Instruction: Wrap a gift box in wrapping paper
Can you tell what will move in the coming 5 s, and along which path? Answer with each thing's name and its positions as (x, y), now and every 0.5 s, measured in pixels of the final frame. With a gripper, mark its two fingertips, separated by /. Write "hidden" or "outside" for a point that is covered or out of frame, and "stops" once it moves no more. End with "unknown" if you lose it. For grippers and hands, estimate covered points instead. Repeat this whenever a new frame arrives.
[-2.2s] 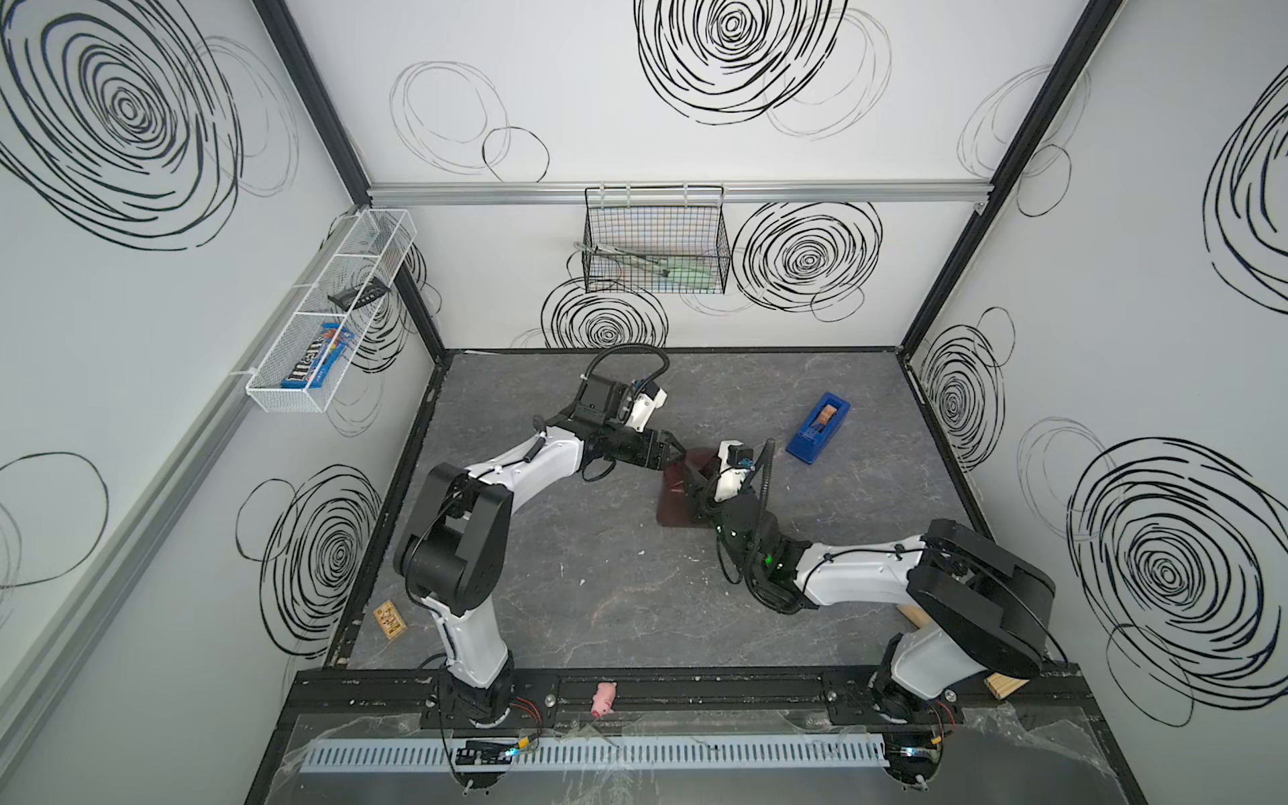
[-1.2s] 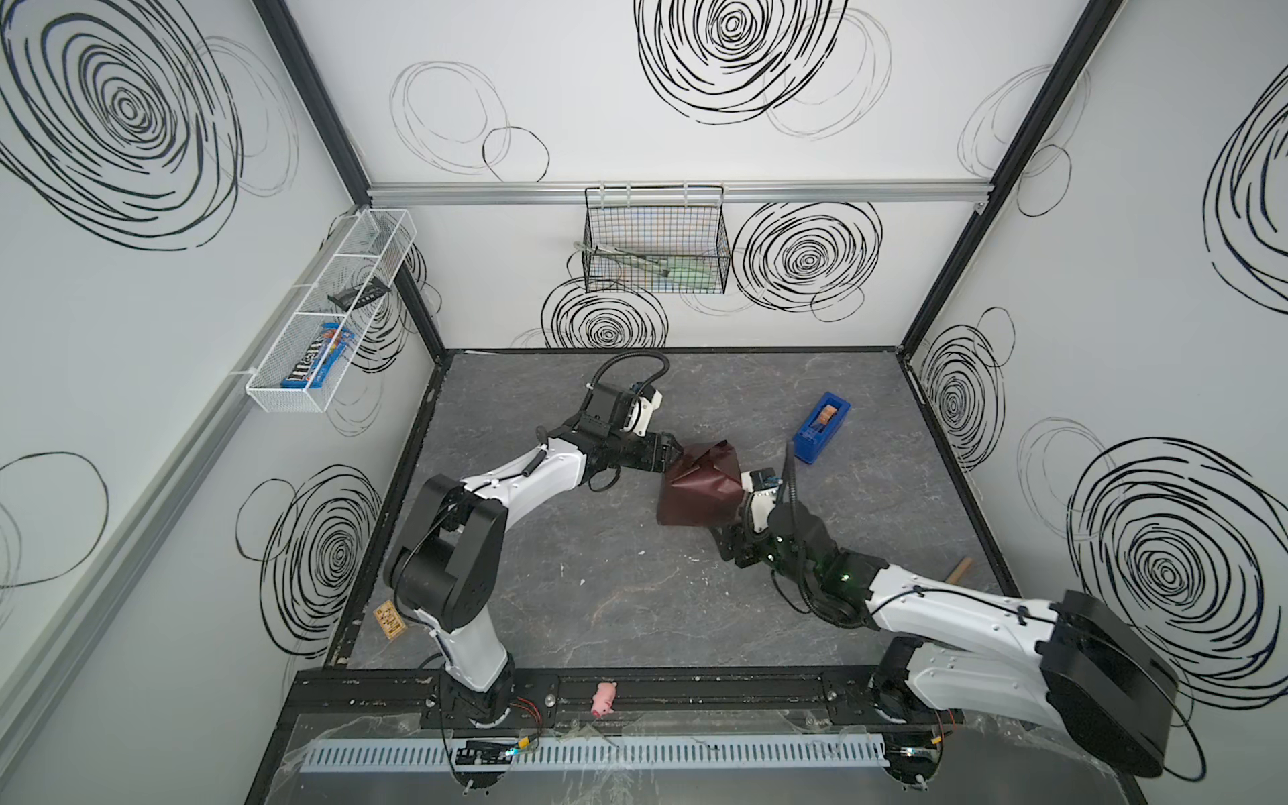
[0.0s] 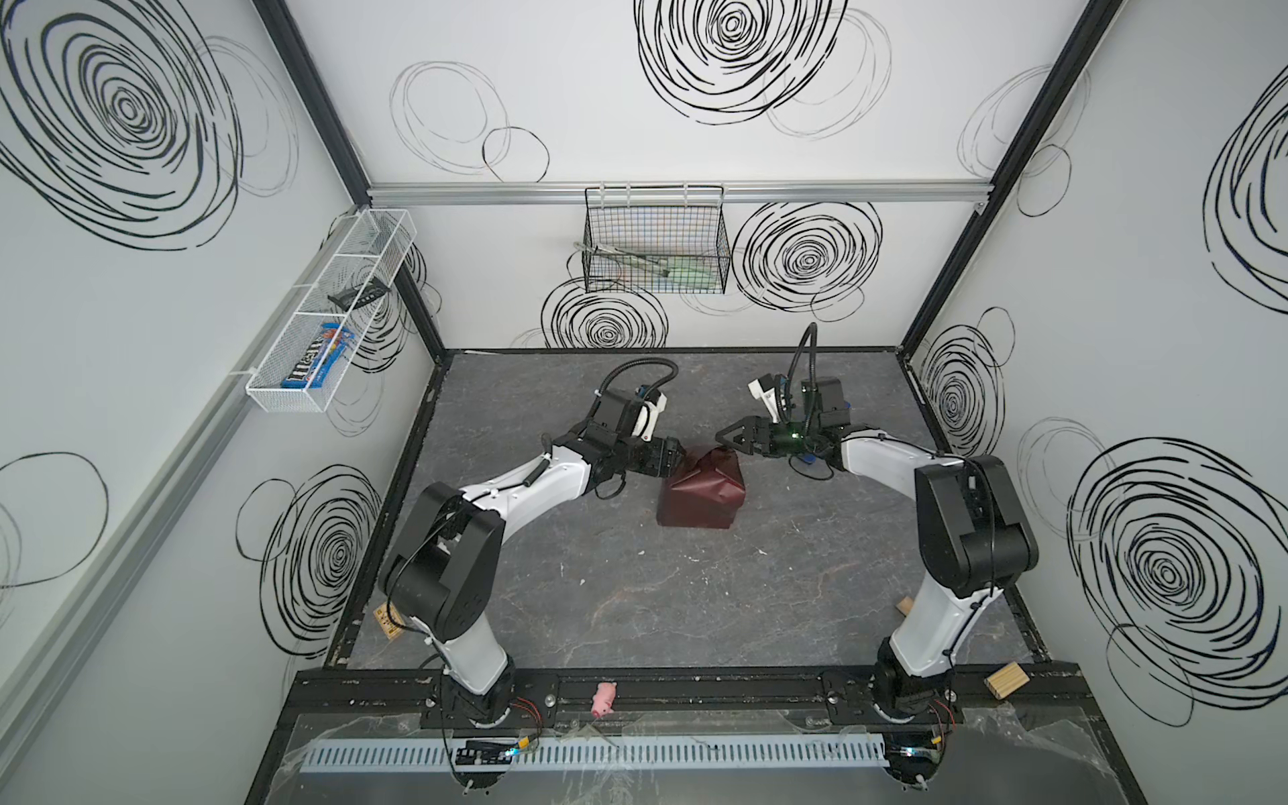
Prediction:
right gripper: (717, 439)/(717, 433) (721, 463)/(721, 455) (732, 468)/(732, 459) (730, 473)/(730, 465) (727, 473)/(727, 465) (724, 473)/(724, 465) (722, 473)/(722, 465) (719, 472)/(719, 464) (704, 459)/(704, 453) (710, 468)/(710, 460) (718, 476)/(718, 468)

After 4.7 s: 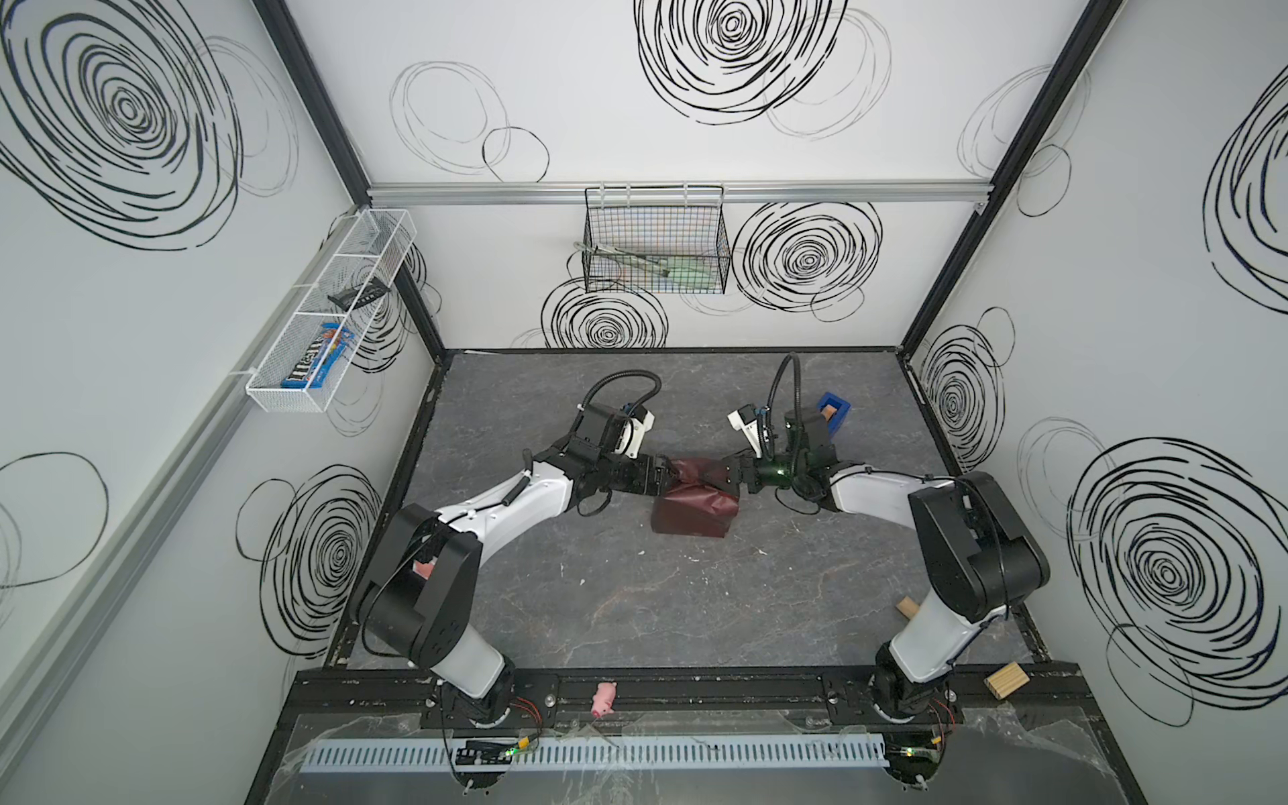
right gripper: (718, 475)/(718, 467) (718, 476)/(718, 468) (718, 477)/(718, 469) (718, 476)/(718, 468) (750, 434)/(751, 426) (802, 414)/(805, 405) (817, 427)/(821, 418) stops

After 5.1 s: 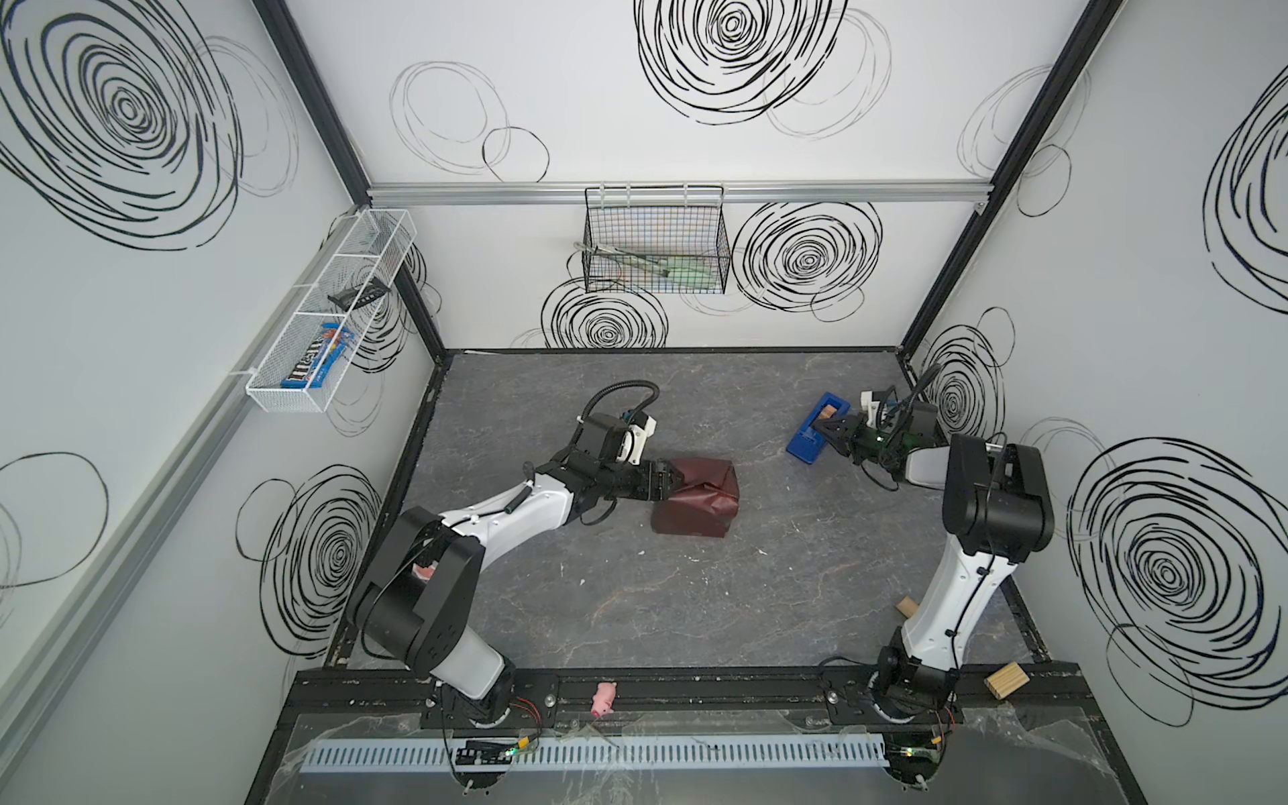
piece of clear tape: hidden hidden (813, 431) (806, 437) (799, 453) (792, 453) (782, 445) (771, 434) (731, 445) (704, 473) (704, 486)
right gripper: (813, 425)/(815, 421) (815, 424)/(817, 420) (817, 423)/(819, 419) (805, 434)/(807, 430) (798, 453)/(800, 449) (792, 453)/(794, 449) (782, 444)/(784, 440) (771, 433)/(773, 429) (731, 445)/(731, 441) (702, 465)/(702, 461) (703, 480)/(703, 476)

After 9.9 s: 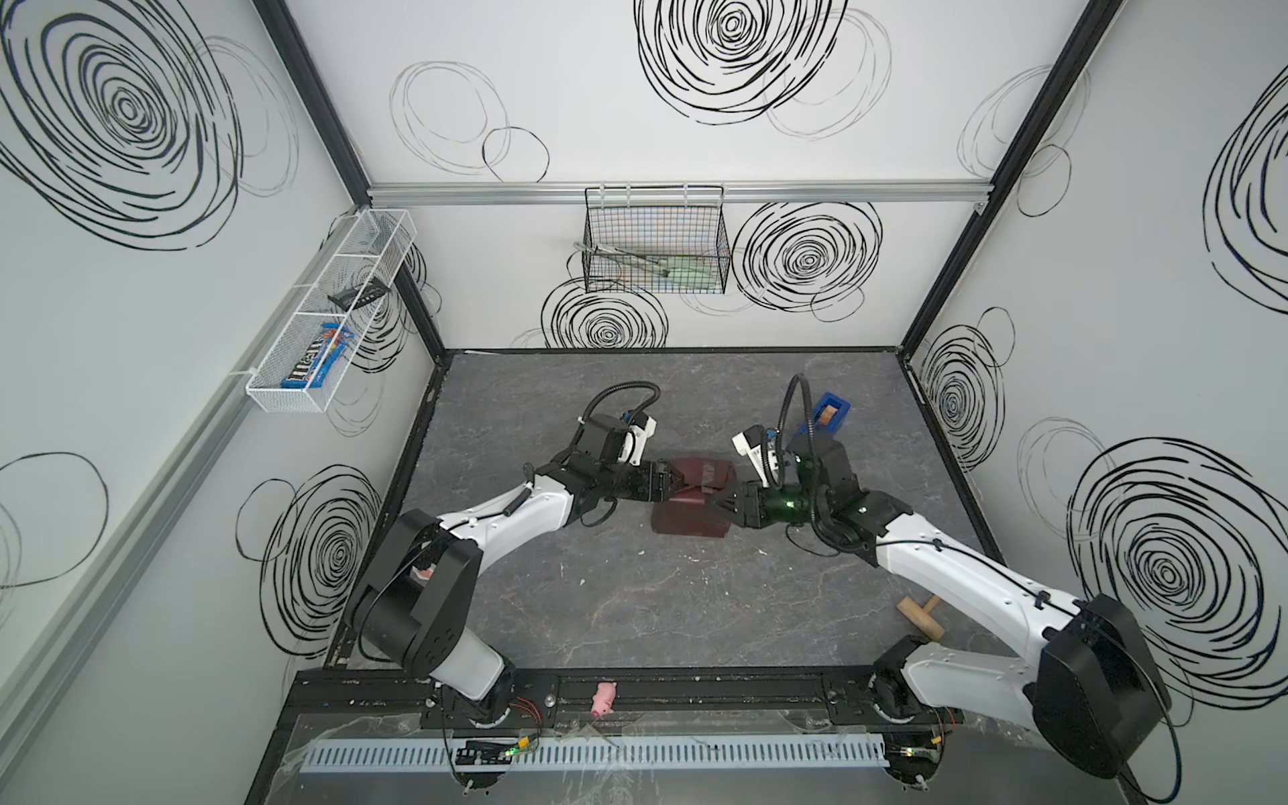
right gripper: (706, 505)/(708, 497) (717, 511)/(718, 503) (706, 505)/(708, 497) (710, 503)/(712, 495) (709, 506)/(711, 498) (706, 511)/(708, 503) (704, 511)/(706, 503) (702, 511)/(706, 503) (712, 507)/(718, 497) (695, 499)/(697, 490) (742, 464)/(745, 456)

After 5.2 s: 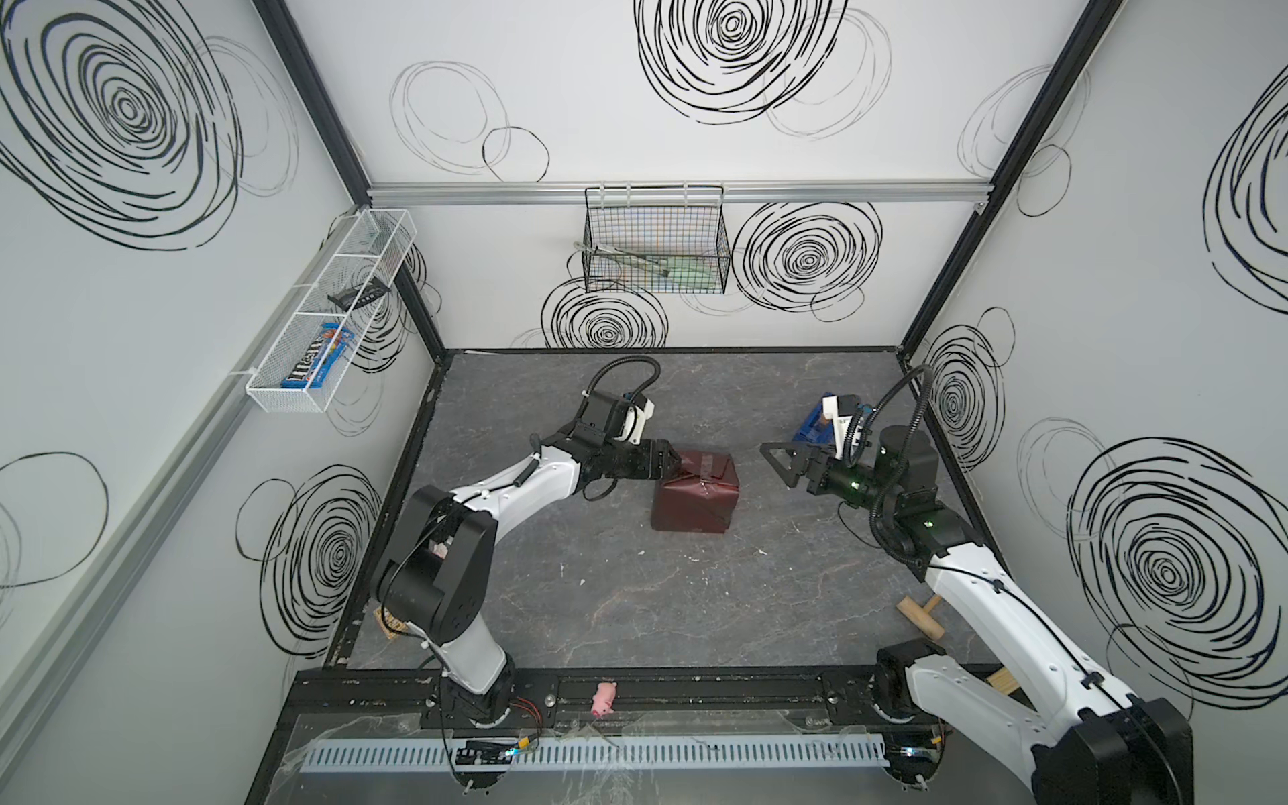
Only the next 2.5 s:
gift box wrapped in maroon paper: (694, 491) (686, 480) (678, 469) stops
left gripper: (680, 465)/(680, 457) (646, 452)/(645, 439) (612, 439)/(610, 421) (560, 461)/(499, 469) (553, 447)/(495, 455) (549, 457)/(489, 467)
right gripper: (761, 451)/(765, 443) (763, 455)/(770, 447) (765, 459)/(775, 451) (805, 455)/(833, 441) (823, 443)/(853, 435) (821, 459)/(865, 451)

